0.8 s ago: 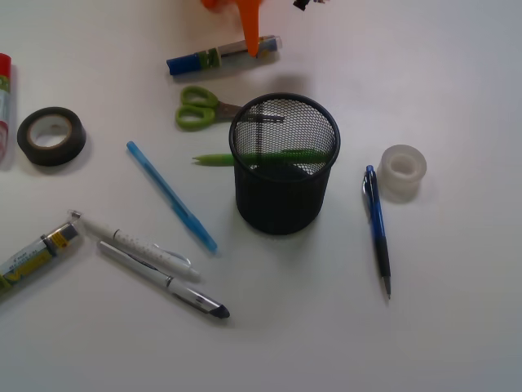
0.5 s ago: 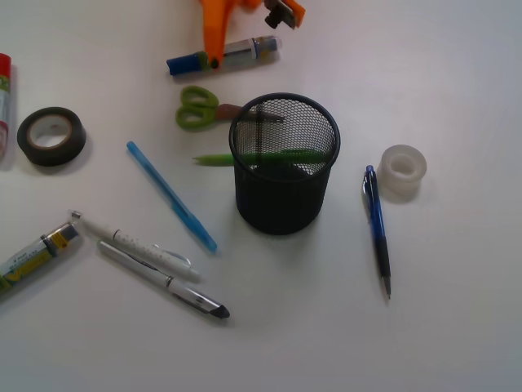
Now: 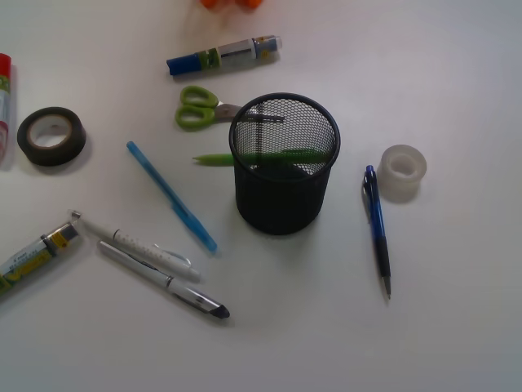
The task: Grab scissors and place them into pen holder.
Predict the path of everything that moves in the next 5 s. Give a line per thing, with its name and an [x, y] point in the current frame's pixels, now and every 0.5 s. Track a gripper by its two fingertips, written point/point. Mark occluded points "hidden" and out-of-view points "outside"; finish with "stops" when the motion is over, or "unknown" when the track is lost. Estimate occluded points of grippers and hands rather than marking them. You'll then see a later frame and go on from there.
orange gripper: outside [142, 99]/[166, 73] [192, 101]/[200, 82] [196, 103]/[204, 84] [196, 106]/[203, 88] [194, 110]/[202, 93] [193, 116]/[203, 98] [203, 97]/[213, 80] [207, 109]/[219, 90] [202, 114]/[214, 96] [202, 107]/[211, 97]

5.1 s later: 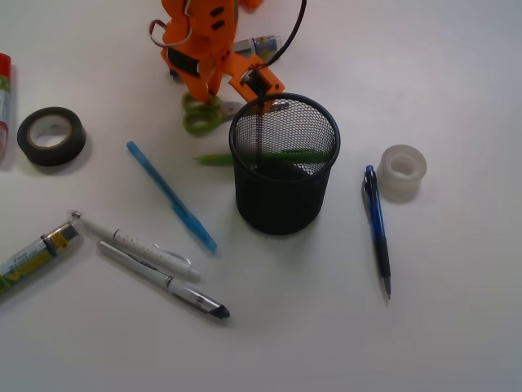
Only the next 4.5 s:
green-handled scissors: [225, 110] [207, 59] [227, 39] [259, 40] [275, 52] [283, 110] [289, 172] [291, 175] stops
orange gripper: [206, 102]/[212, 96] [187, 43]/[196, 41] [203, 30]/[213, 27] [233, 39]/[242, 35] [249, 51]/[259, 47] [242, 67]/[257, 62] [232, 82]/[254, 76] outside outside [234, 51]/[237, 48]

